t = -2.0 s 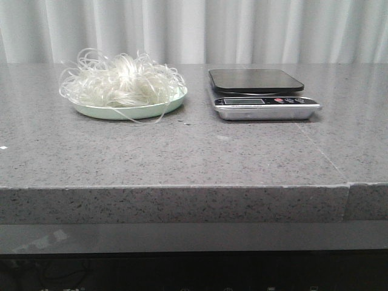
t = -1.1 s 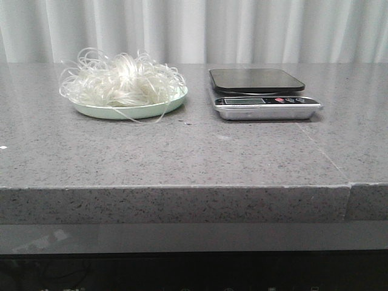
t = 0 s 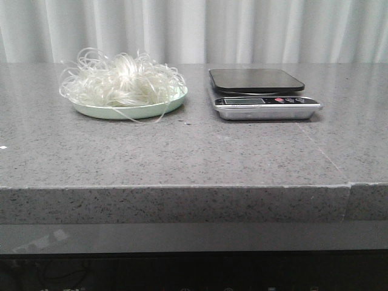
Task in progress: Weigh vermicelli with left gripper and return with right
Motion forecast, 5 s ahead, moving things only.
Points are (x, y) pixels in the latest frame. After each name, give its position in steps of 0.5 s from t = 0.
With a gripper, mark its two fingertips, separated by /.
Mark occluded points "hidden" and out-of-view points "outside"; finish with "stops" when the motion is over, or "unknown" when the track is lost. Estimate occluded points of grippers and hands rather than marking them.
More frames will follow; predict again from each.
white vermicelli bundle: (123, 83) (123, 83) (123, 83) (123, 83) (123, 83) (123, 85) (124, 85) (120, 69) (201, 7) (238, 37) (241, 59)
left gripper: outside outside outside outside (21, 24)/(64, 32) (72, 51)/(109, 58) (115, 73)/(143, 78) (112, 47)/(138, 53) outside (236, 25)/(256, 28) (230, 33)/(262, 38)

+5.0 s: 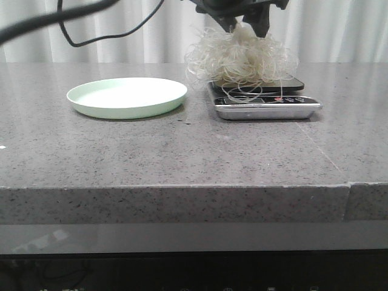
white vermicelli bundle: (241, 59) (240, 58) (240, 58) (240, 58) (240, 58) (240, 58) (240, 58) (240, 59) (236, 46) (232, 33) (179, 0)
right gripper: outside outside outside outside outside outside (241, 2)/(283, 7) (220, 41)/(255, 38) (222, 27)/(248, 24) (224, 13)/(242, 11) outside

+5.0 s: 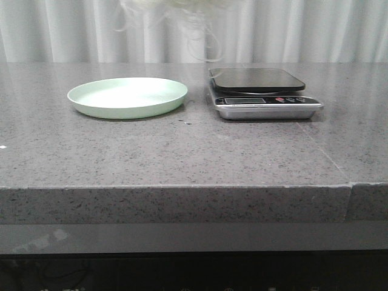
white vermicelli bundle: (179, 0) (125, 47) (125, 82) stops
right gripper: outside (117, 19)/(135, 17) (113, 49)/(144, 45) outside outside outside outside outside outside outside outside

